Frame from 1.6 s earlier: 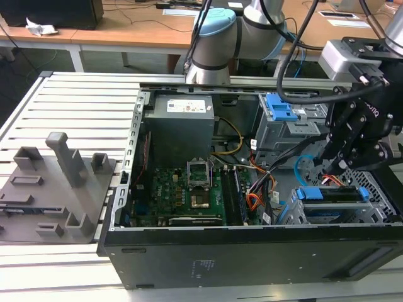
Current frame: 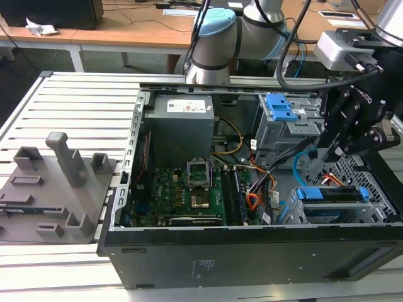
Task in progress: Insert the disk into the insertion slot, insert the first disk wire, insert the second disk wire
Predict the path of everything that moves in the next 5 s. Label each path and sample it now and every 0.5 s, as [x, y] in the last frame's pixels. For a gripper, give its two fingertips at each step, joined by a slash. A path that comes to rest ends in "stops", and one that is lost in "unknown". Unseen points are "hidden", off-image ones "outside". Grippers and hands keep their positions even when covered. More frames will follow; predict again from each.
blue SATA cable: [303, 165] [305, 168] [305, 169] [305, 169] [305, 170] [305, 171] [306, 172] [306, 174] [306, 175] stops
gripper: [322, 144]/[329, 157] [318, 144]/[327, 157] [317, 151]/[326, 164] [314, 157]/[323, 170] [314, 158]/[323, 171] [317, 163]/[319, 166] [317, 163]/[319, 166] [320, 169]/[322, 172] [324, 179]/[327, 182] [323, 182]/[326, 186] [321, 185]/[324, 189]

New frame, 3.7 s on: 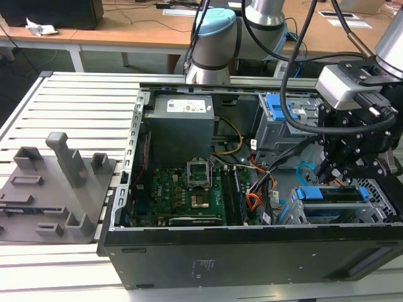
blue SATA cable: [307, 174] [306, 176] [306, 177] [306, 178] [308, 178] [309, 177] [309, 177] [311, 176] [313, 175] stops
gripper: [322, 173]/[324, 177] [324, 180]/[327, 183] [322, 184]/[324, 188] [321, 185]/[324, 189] [326, 181]/[328, 185] stops

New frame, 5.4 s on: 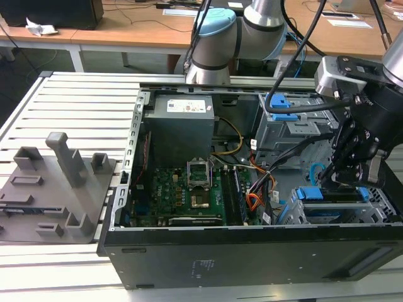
gripper: [327, 179]/[328, 182] [328, 179]/[329, 183] [331, 180]/[331, 183] [331, 181]/[332, 185] [332, 182]/[332, 185] [332, 183]/[333, 186] [335, 181]/[336, 184] [335, 181]/[336, 185] [335, 182]/[337, 186] stops

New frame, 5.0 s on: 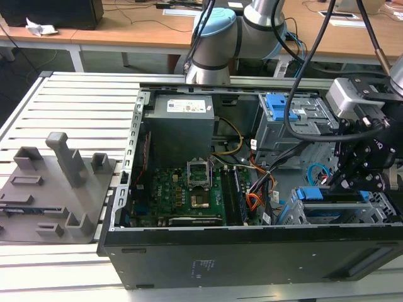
gripper: [334, 185]/[335, 188] [333, 185]/[335, 189] [335, 180]/[338, 187] [343, 169]/[347, 177] [345, 167]/[348, 175] [345, 167]/[348, 175] [347, 171]/[347, 171] [347, 170]/[347, 171] [340, 171]/[340, 171] [333, 174]/[333, 174] [332, 175]/[332, 175]

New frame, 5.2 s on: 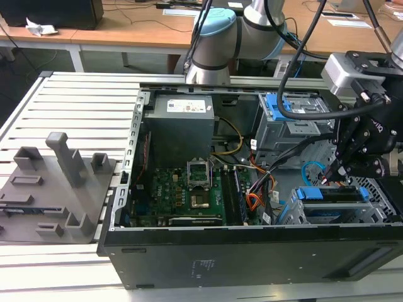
gripper: [332, 175]/[332, 175] [335, 179]/[335, 180] [337, 181]/[337, 181] [337, 178]/[339, 183] [339, 173]/[342, 178] [339, 173]/[342, 179] [334, 166]/[341, 178] [329, 165]/[336, 177] [326, 165]/[333, 176] [326, 166]/[332, 178] [328, 170]/[330, 174]

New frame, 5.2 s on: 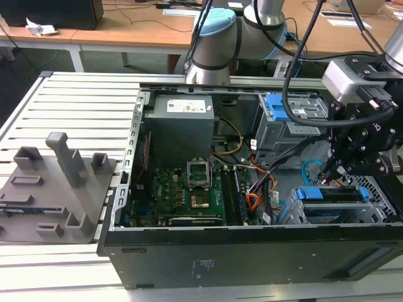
gripper: [328, 171]/[330, 174] [333, 183]/[335, 186] stops

